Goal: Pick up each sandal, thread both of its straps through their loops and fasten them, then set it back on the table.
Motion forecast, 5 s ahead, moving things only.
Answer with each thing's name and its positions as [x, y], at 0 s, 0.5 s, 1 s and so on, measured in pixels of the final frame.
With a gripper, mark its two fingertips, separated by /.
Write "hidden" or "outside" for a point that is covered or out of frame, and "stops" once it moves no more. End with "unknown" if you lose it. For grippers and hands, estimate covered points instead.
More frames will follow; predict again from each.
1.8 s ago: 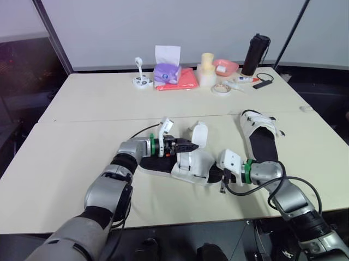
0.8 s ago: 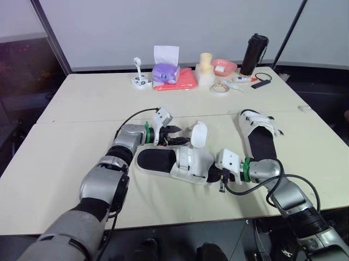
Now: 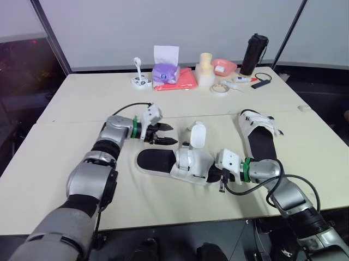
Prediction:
left gripper: [174, 128]/[178, 142] [175, 144]/[177, 153] [176, 159]/[176, 164] [177, 167]/[176, 171] [177, 173]/[176, 176] [173, 135]/[174, 138] [187, 127]/[188, 128] [200, 119]/[201, 119] [210, 111]/[212, 111] [207, 107]/[209, 106] [208, 150]/[210, 152]

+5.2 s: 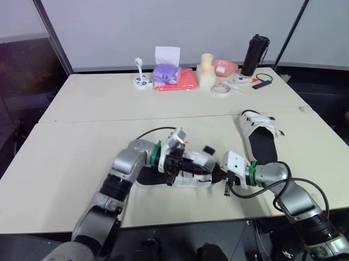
left gripper: [211, 171]/[212, 173] [216, 192]/[206, 199] [216, 150]/[213, 176] [180, 142]/[186, 160] [185, 181]/[195, 197] [198, 197]/[211, 216] [207, 197]/[216, 214] [213, 200]/[215, 203] [209, 182]/[212, 184] [206, 164]/[208, 165] [210, 169]/[212, 171]
right gripper: [208, 172]/[208, 176] [208, 172]/[207, 176] [207, 172]/[206, 176] [207, 172]/[206, 177] [209, 176]/[208, 181] [210, 179]/[209, 183] [206, 177]/[206, 182] [207, 178]/[206, 182] [207, 179]/[206, 184] stops

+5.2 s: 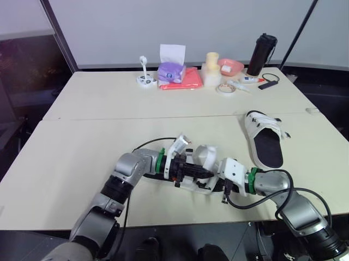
left gripper: [213, 173]/[214, 175] [216, 176]/[217, 178] [219, 178]/[220, 181] [220, 177]/[221, 179] [218, 176]/[219, 178] [216, 179]/[216, 181] [214, 182]/[214, 185] [212, 185]/[211, 188] [210, 190]/[210, 193] [210, 190]/[209, 194] [207, 181]/[205, 198]

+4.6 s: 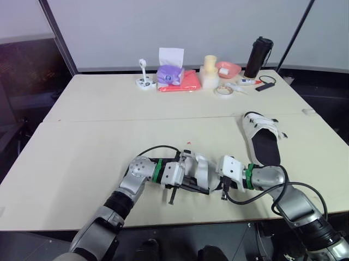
left gripper: [210, 190]/[209, 194] [207, 178]/[204, 200] [206, 160]/[209, 176] [210, 166]/[211, 167] [211, 175]/[211, 177] [211, 182]/[212, 184] [208, 182]/[208, 192] [203, 172]/[203, 194] [191, 181]/[191, 207] [190, 188]/[190, 217] [202, 191]/[206, 219]

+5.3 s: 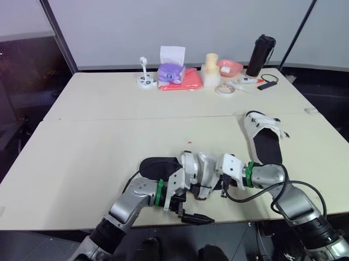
left gripper: [207, 194]/[215, 221] [203, 208]/[206, 222] [201, 212]/[201, 216] [210, 175]/[211, 177] [213, 171]/[214, 173] [208, 151]/[213, 168] [211, 148]/[216, 167] [215, 150]/[219, 167] [220, 155]/[222, 166] [223, 158]/[223, 161] [219, 149]/[218, 152]
right gripper: [207, 178]/[207, 183] [207, 181]/[206, 186] [206, 184]/[205, 188] [205, 184]/[205, 189] [206, 185]/[205, 190] [205, 187]/[205, 192] [207, 189]/[206, 193] [209, 191]/[209, 195] [211, 193]/[210, 197] [214, 191]/[213, 196] [216, 185]/[215, 189]

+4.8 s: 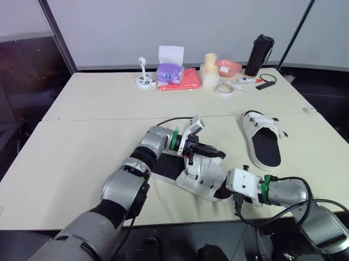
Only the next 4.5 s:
white sandal with black insole: [189, 176] [185, 169] [183, 169] [182, 170] stops
left gripper: [222, 153]/[222, 156] [213, 144]/[213, 146] [211, 143]/[211, 146] [209, 142]/[208, 145] [207, 141]/[206, 144] [203, 142]/[203, 145] [194, 142]/[199, 148] [185, 139]/[196, 151] stops
right gripper: [216, 188]/[215, 192] [215, 179]/[214, 183] [214, 179]/[212, 182] [212, 178]/[211, 181] stops

